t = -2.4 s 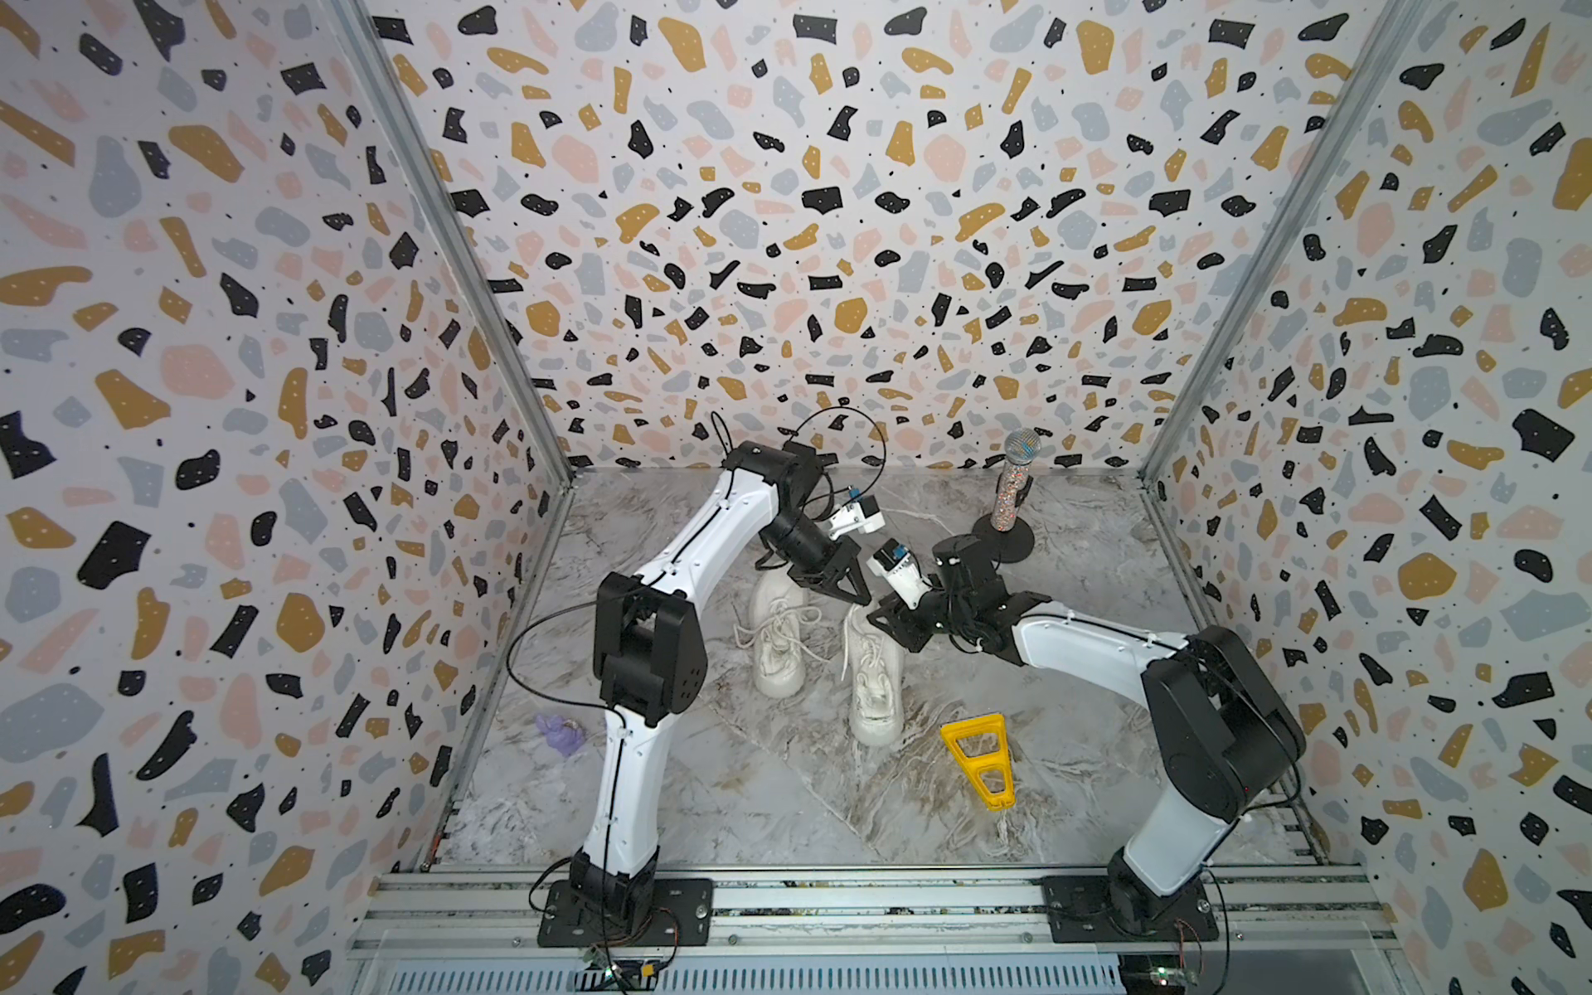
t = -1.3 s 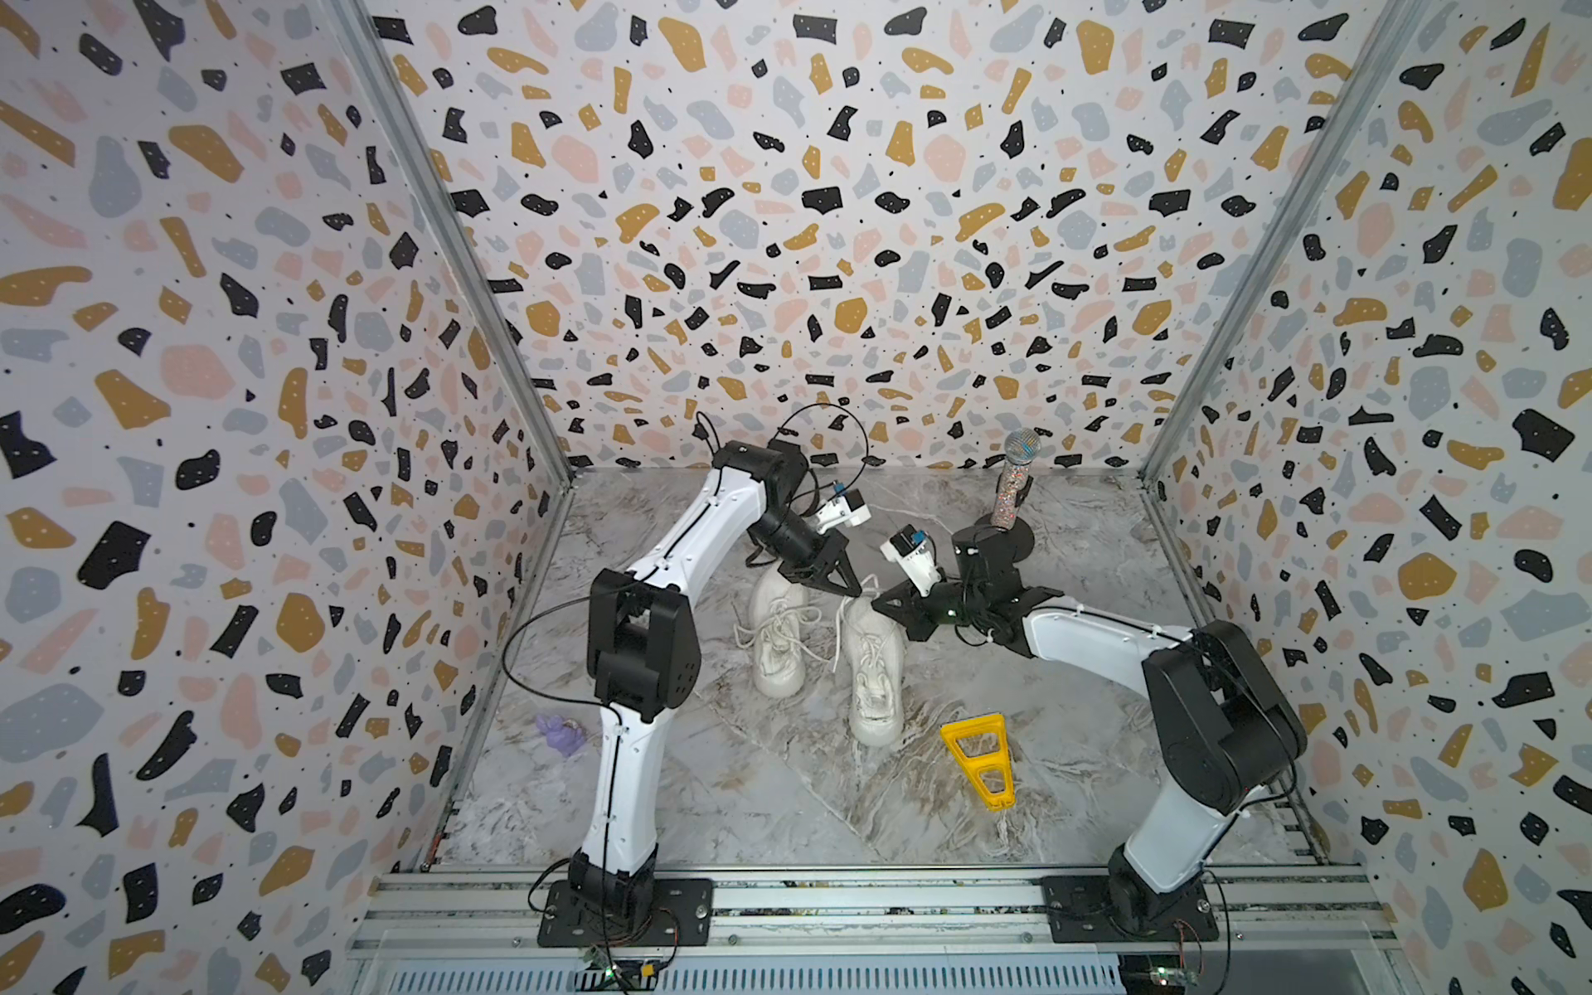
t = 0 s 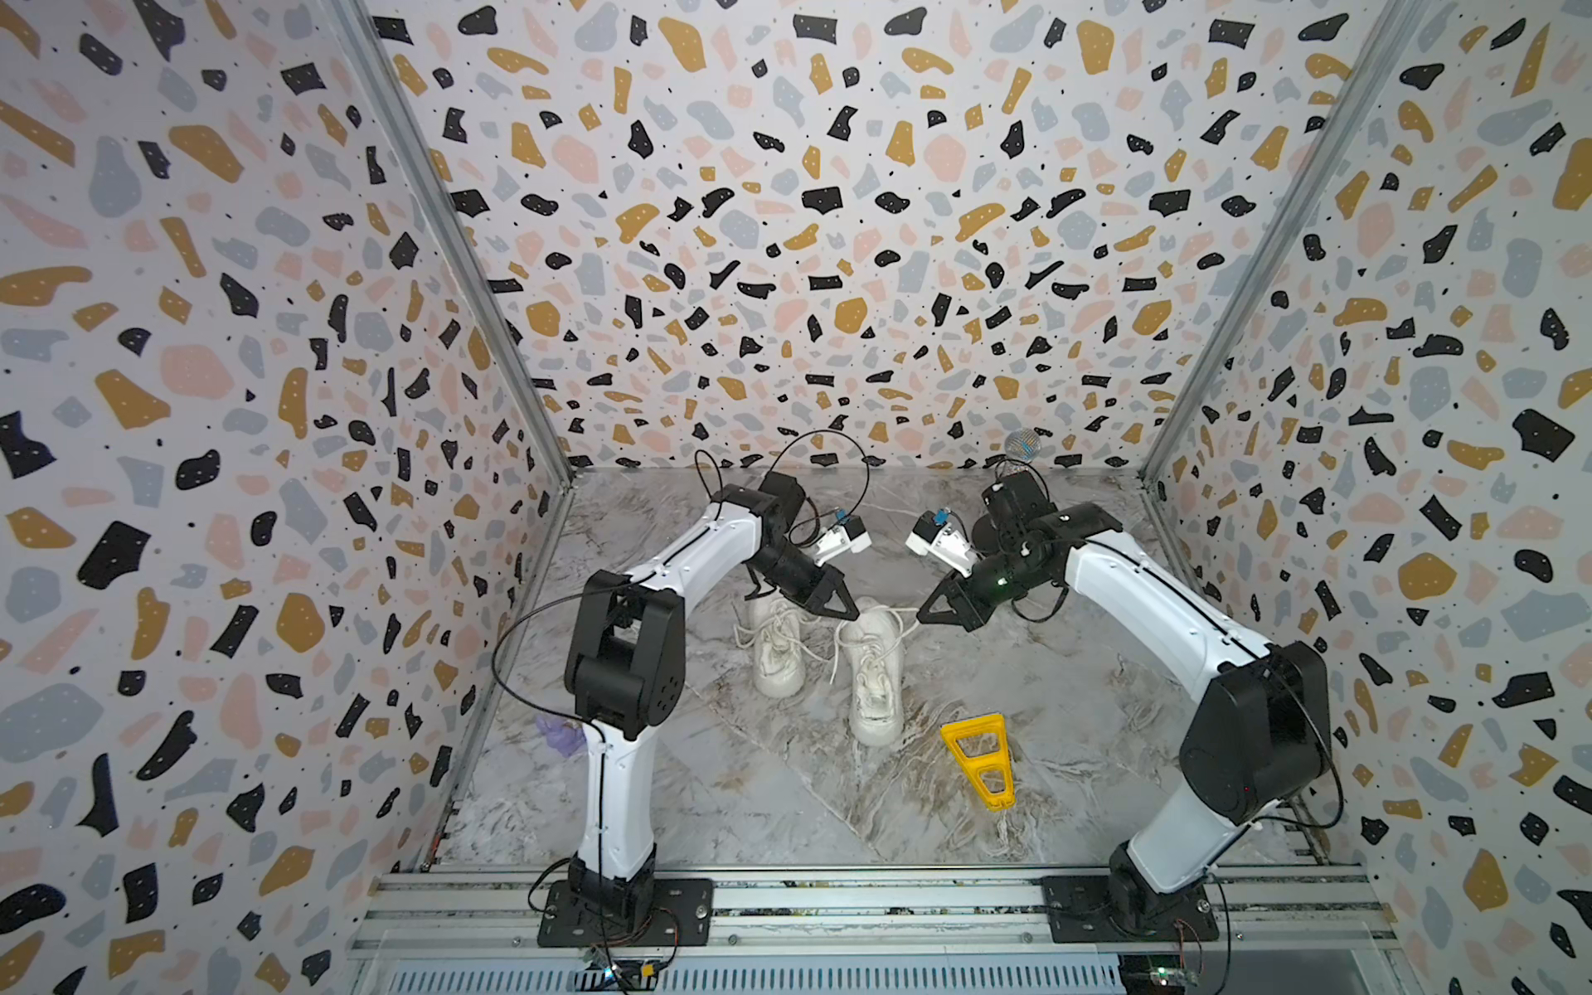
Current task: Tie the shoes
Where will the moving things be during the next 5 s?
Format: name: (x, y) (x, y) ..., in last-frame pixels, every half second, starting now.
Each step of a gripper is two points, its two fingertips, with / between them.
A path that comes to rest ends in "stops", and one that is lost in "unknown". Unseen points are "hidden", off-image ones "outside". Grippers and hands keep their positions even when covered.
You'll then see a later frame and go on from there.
left gripper: (853, 619)/(858, 614) (854, 616)/(859, 611) (855, 613)/(860, 608) (856, 612)/(861, 607) (858, 612)/(863, 607) (858, 612)/(863, 607) (852, 615)/(860, 610) (828, 619)/(848, 612) (838, 659)/(851, 652) stops
right gripper: (915, 614)/(920, 622) (925, 622)/(930, 629) (934, 629)/(939, 636) (929, 639)/(934, 647) (914, 650)/(919, 659) (900, 647)/(905, 657) (922, 636)/(927, 643) (948, 632)/(953, 639) stops

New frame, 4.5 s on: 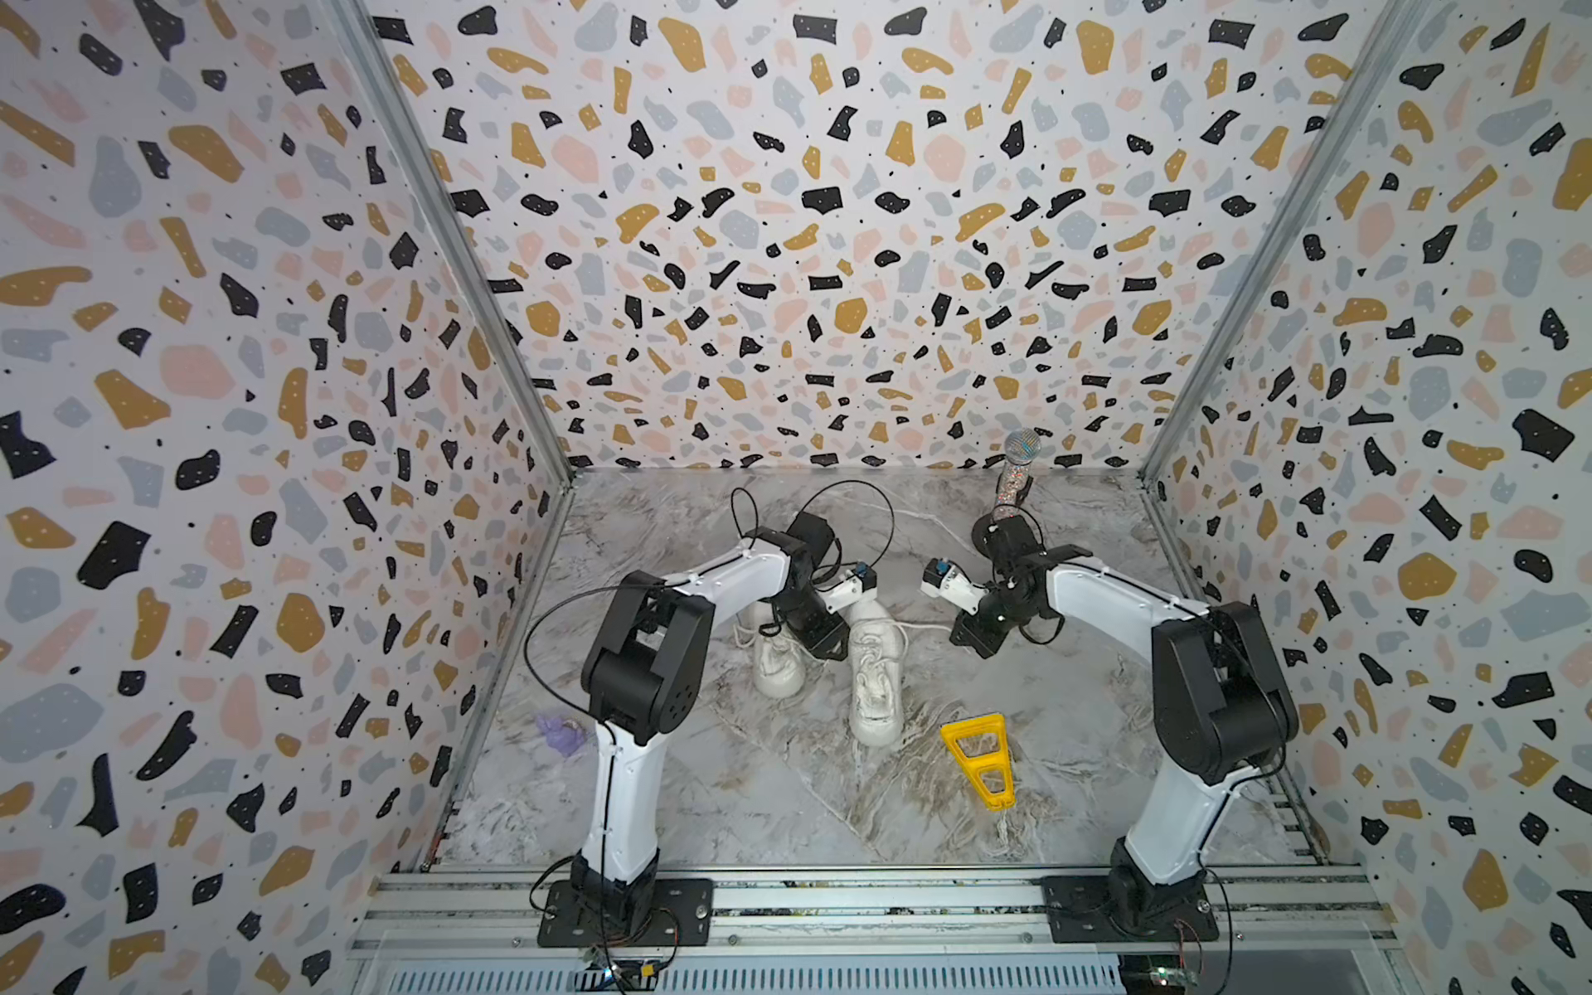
left gripper: (838, 662)/(848, 654) (834, 652)/(842, 646) (814, 635)/(822, 629) (762, 617)/(770, 609) (680, 639)/(687, 631) (653, 646)/(661, 638) (668, 623)/(677, 614) (709, 606)/(719, 598) (753, 576)/(760, 569) (770, 560)/(775, 553) (773, 605)/(778, 597)
right gripper: (950, 632)/(955, 639) (955, 627)/(960, 635) (966, 623)/(971, 630) (990, 629)/(994, 636) (1024, 669)/(1029, 677) (1055, 680)/(1060, 687) (1055, 680)/(1060, 688) (1037, 682)/(1044, 693) (962, 659)/(972, 670) (873, 649)/(884, 658) (851, 648)/(859, 656)

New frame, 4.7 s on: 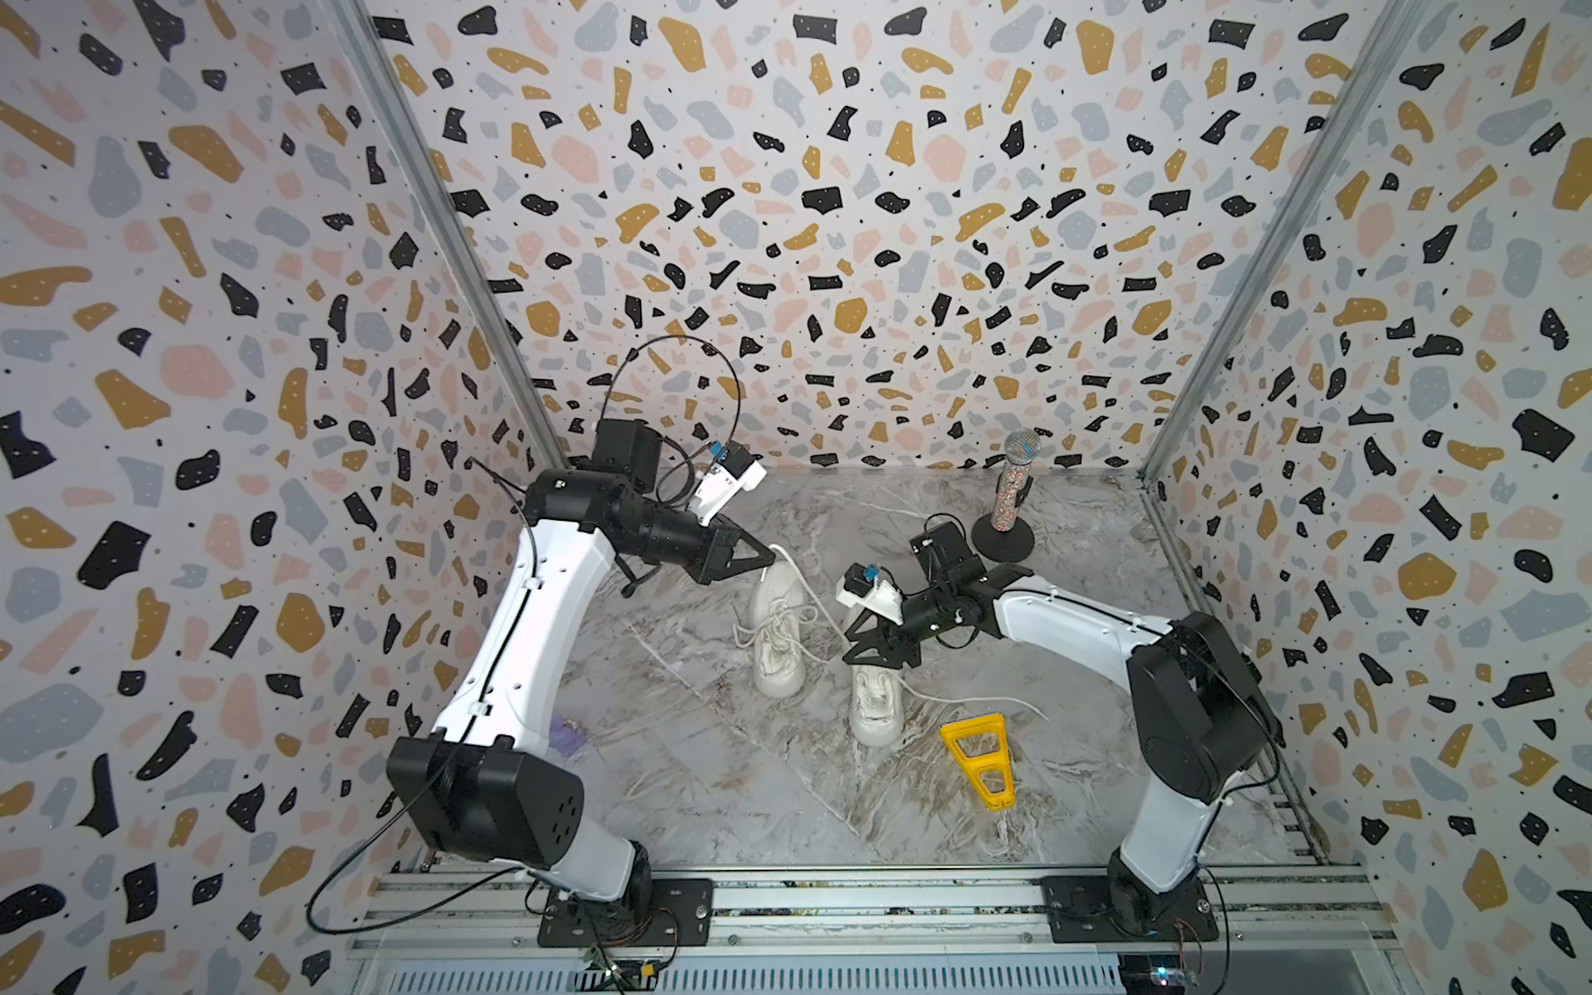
left gripper: (771, 562)/(776, 555) (773, 633)/(780, 626) (776, 705)/(783, 697) (800, 703)/(812, 693) (852, 667)/(862, 658) (870, 653)/(879, 643) stops
right gripper: (843, 654)/(853, 662) (856, 644)/(863, 651) (868, 634)/(874, 641) (869, 630)/(873, 637) (868, 628)/(873, 635) (868, 627)/(873, 634) (870, 627)/(875, 634) (873, 629)/(878, 637) (959, 662)/(964, 674) (992, 677)/(998, 687) (1020, 692)/(1027, 699)

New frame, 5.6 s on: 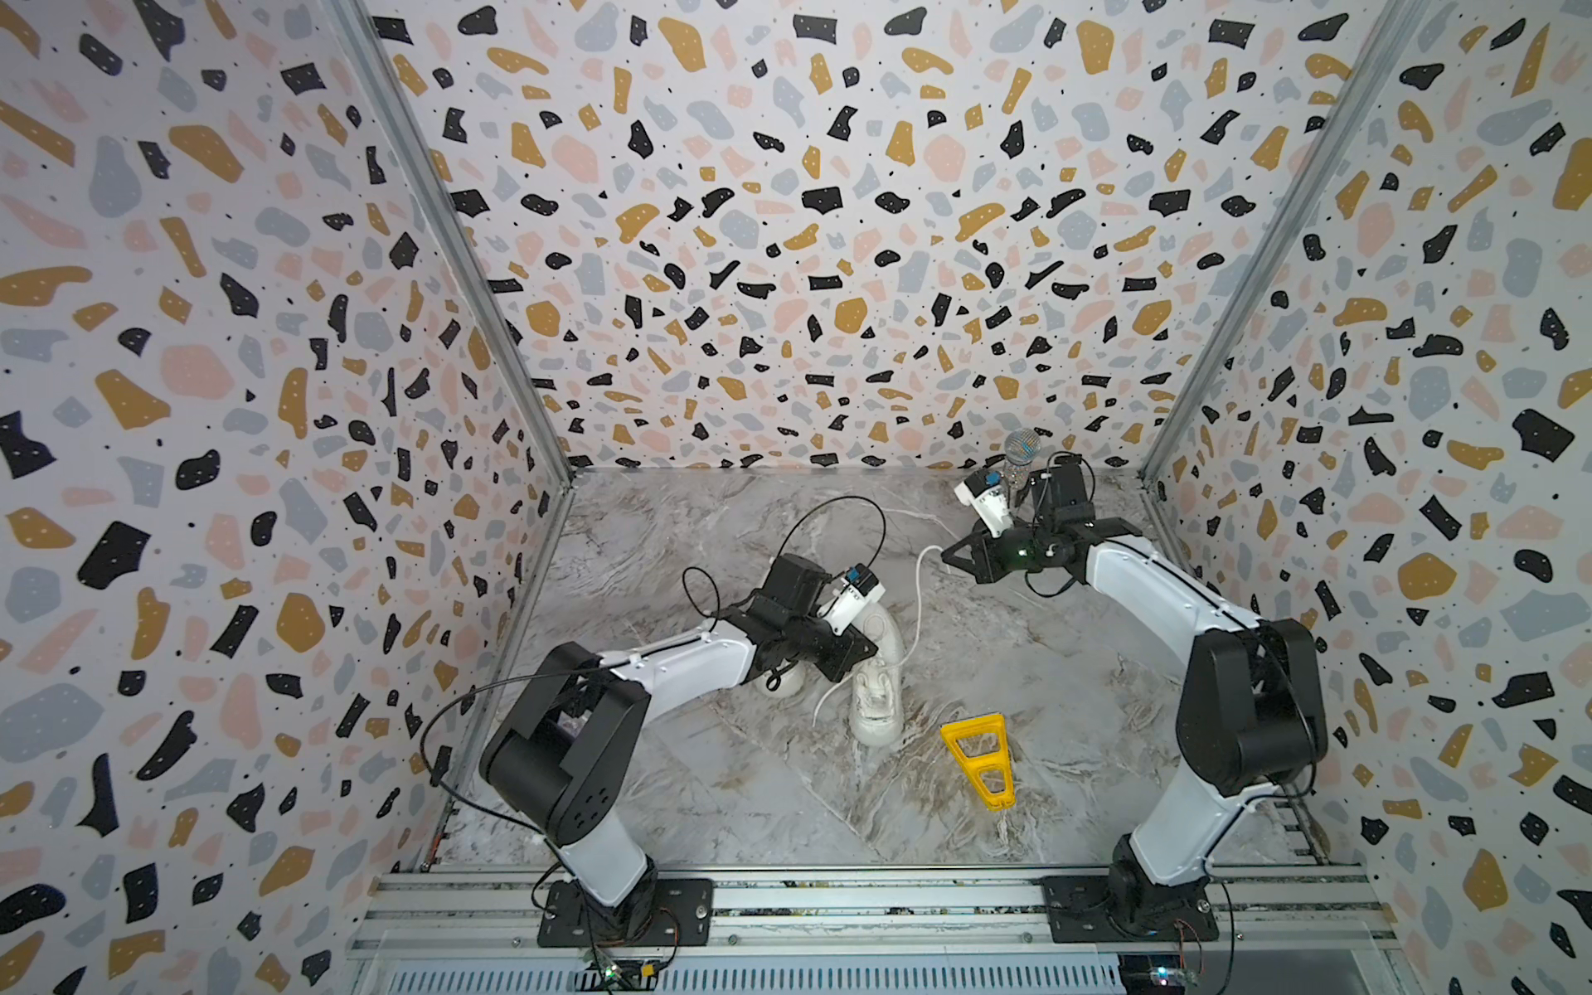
white shoelace: (886, 644) (879, 653) (873, 661) (869, 665) stops
left gripper: (873, 657)/(878, 649) (874, 657)/(879, 649) (875, 657)/(880, 649) (877, 657)/(882, 651) (880, 659)/(885, 654) (881, 659)/(886, 654) (877, 665)/(882, 658) (836, 649)/(846, 642) stops
right gripper: (940, 552)/(945, 560) (929, 581)/(933, 590) (917, 610)/(920, 620) (894, 626)/(897, 635) (870, 618)/(873, 626) stops

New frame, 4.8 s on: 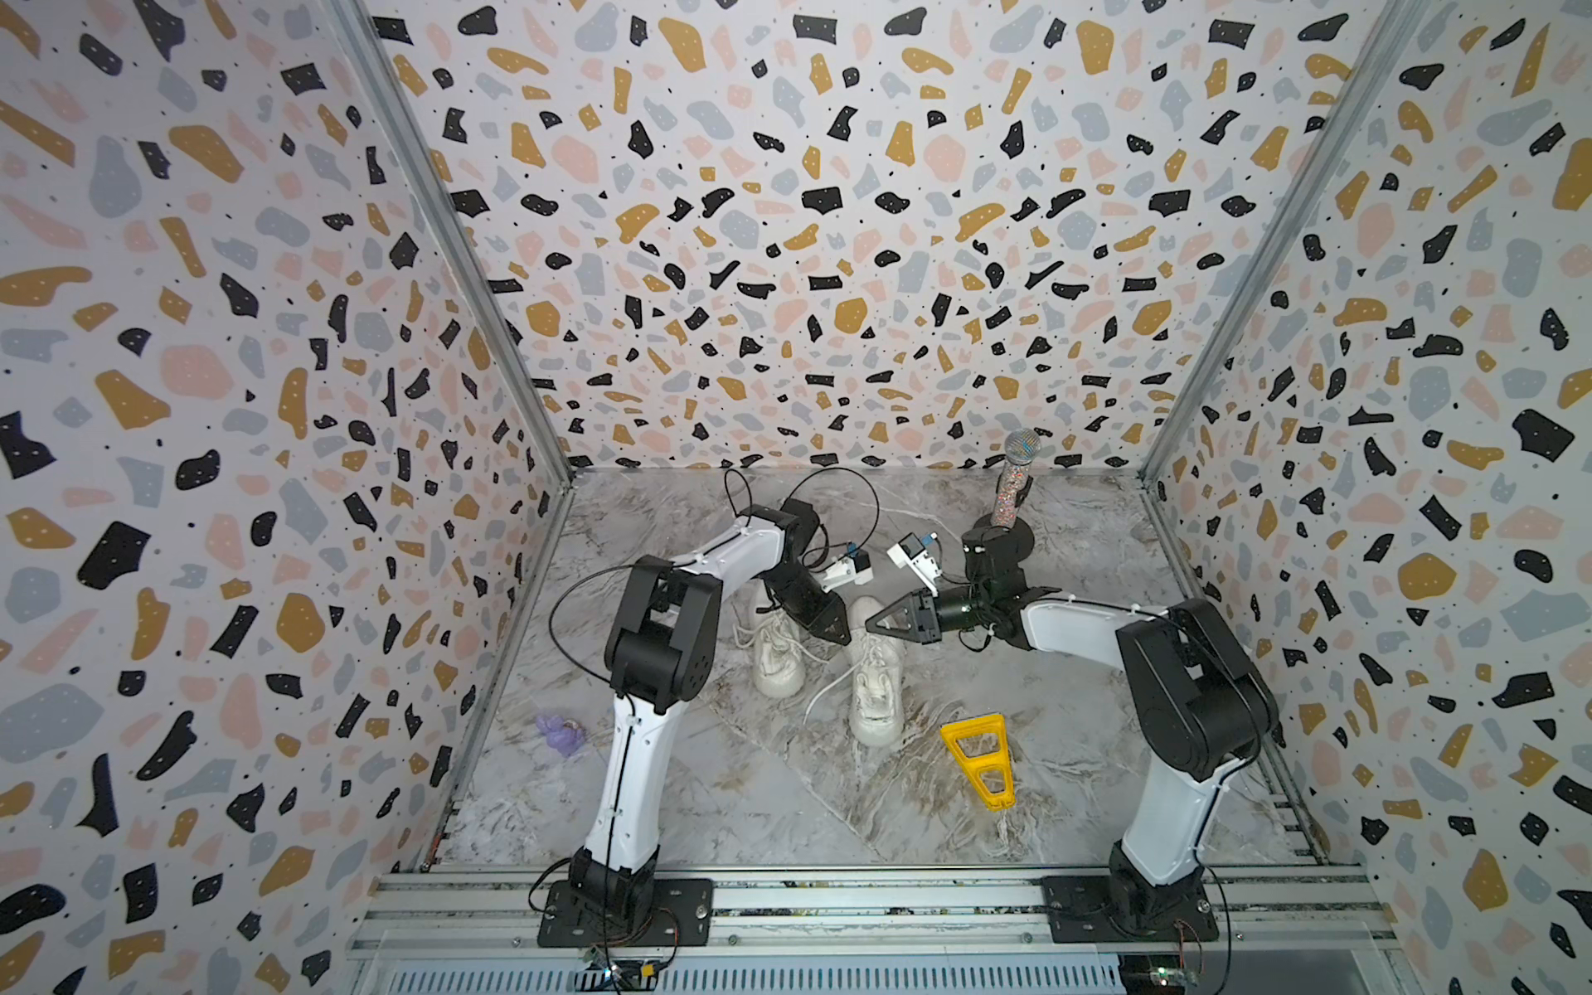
left gripper: (843, 647)/(851, 639) (841, 642)/(848, 637) (828, 669)/(836, 662) (858, 677)/(868, 669) (884, 675)/(897, 669) (910, 674)/(925, 669) (900, 694)/(913, 687) (851, 674)/(861, 667) (867, 669)/(875, 661) stops

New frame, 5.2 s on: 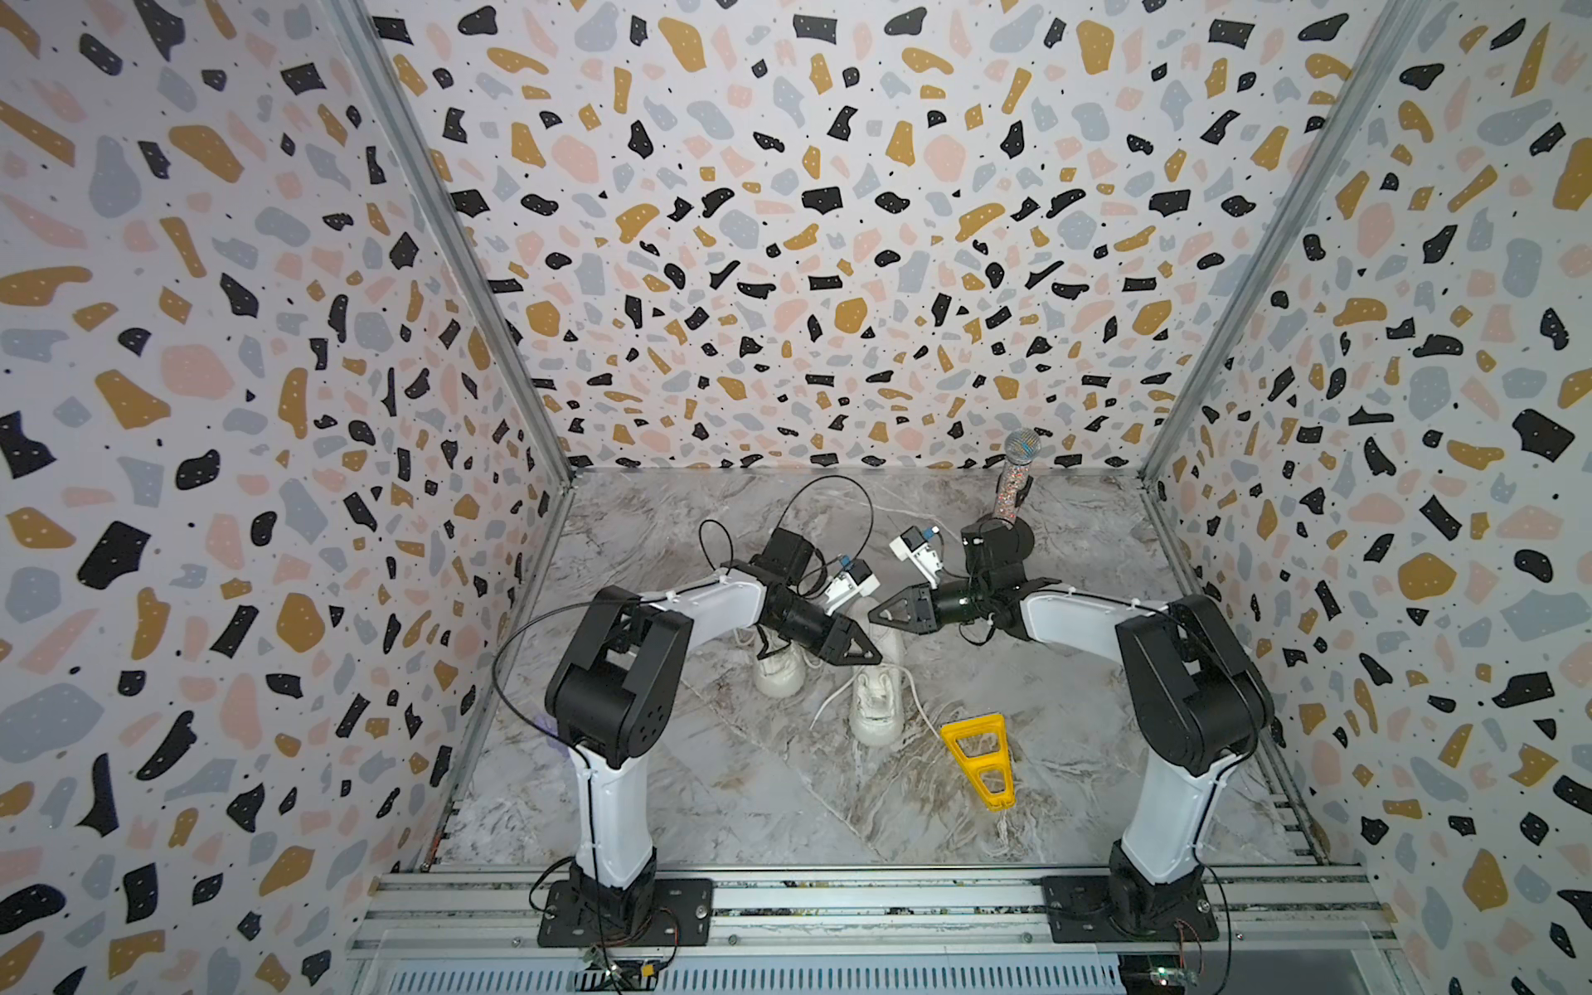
right gripper: (868, 614)/(871, 622) (868, 614)/(871, 622) (868, 614)/(871, 622) (868, 614)/(871, 622) (868, 614)/(871, 622) (870, 614)/(873, 624) (886, 634)/(890, 646) (893, 651)/(898, 663) stops

